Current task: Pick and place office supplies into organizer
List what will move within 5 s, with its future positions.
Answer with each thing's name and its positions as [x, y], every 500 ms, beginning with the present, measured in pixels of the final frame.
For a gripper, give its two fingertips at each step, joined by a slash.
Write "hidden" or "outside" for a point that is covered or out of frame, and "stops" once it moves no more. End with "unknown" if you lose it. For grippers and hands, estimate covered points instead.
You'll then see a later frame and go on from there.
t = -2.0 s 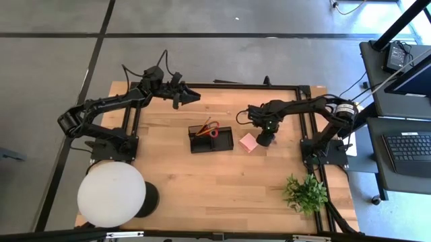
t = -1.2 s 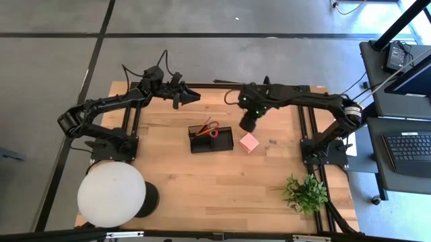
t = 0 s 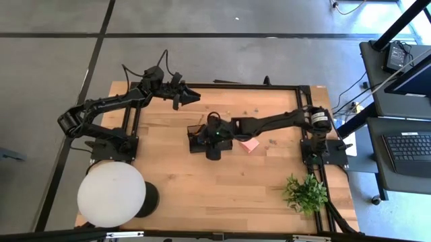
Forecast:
robot's right gripper: [200, 143]/[201, 140] [200, 142]/[201, 139] [202, 146]/[202, 143] [202, 145]/[202, 141] [202, 145]/[202, 142] [202, 144]/[202, 140] [202, 144]/[202, 140] [202, 144]/[202, 140] [202, 145]/[203, 138] [221, 146]/[224, 139] [239, 145]/[242, 139]

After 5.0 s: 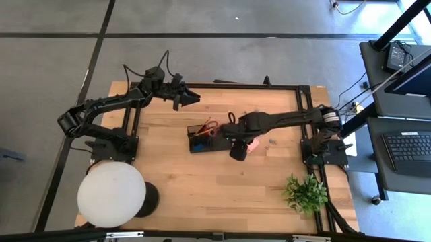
pink sticky note pad: [249, 143] [249, 143] hidden hidden hidden hidden hidden hidden hidden [221, 141] [221, 141]
robot's right gripper: [239, 145]/[242, 139] [245, 148]/[249, 143] [245, 150]/[249, 145] [245, 150]/[247, 148] [252, 146]/[252, 146] [237, 132]/[237, 132] [228, 136]/[228, 136] [225, 143]/[225, 143] [223, 141]/[223, 141] [223, 142]/[223, 140] [229, 140]/[229, 136]

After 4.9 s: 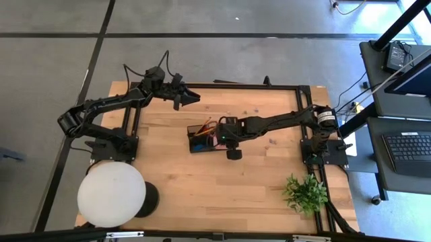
robot's right gripper: [226, 142]/[226, 138] [238, 134]/[238, 130] [256, 123]/[257, 120] [267, 137]/[273, 133] [269, 139]/[272, 133] [269, 138]/[270, 131] [270, 143]/[270, 136] [270, 145]/[270, 138] [271, 143]/[271, 139] [271, 142]/[271, 140] [260, 135]/[260, 133]

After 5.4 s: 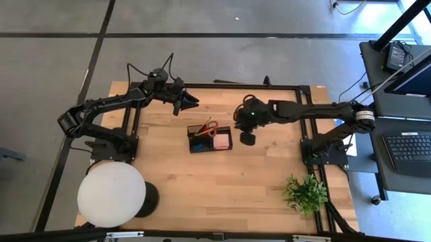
robot's right gripper: [234, 128]/[234, 125] [212, 136]/[212, 133] [202, 149]/[202, 146] [203, 147]/[203, 144] [203, 143]/[204, 141] [203, 144]/[204, 141] [203, 145]/[204, 140] [226, 148]/[227, 143] [261, 151]/[261, 146] [271, 152]/[269, 146] [271, 153]/[267, 144]

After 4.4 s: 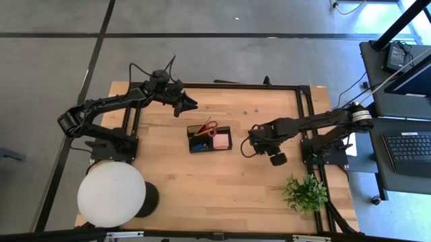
robot's right gripper: [268, 151]/[266, 147] [271, 154]/[267, 145] [269, 151]/[262, 144] [270, 152]/[264, 146] [269, 153]/[265, 149] [268, 153]/[266, 150] [267, 151]/[265, 150] [267, 151]/[265, 150] [262, 146]/[262, 146] [272, 151]/[271, 145] [276, 146]/[274, 138]

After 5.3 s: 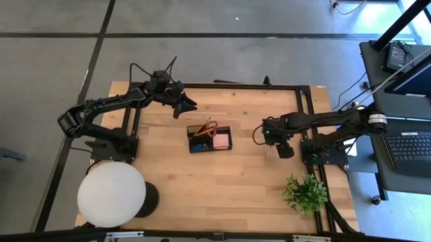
robot's right gripper: [277, 147]/[275, 139] [275, 147]/[273, 138] [275, 148]/[273, 140] [275, 148]/[273, 140] [276, 147]/[273, 139] [277, 147]/[275, 139] [278, 147]/[275, 139] [276, 147]/[274, 139] [276, 146]/[274, 140] [275, 144]/[274, 141] [265, 136]/[264, 133]

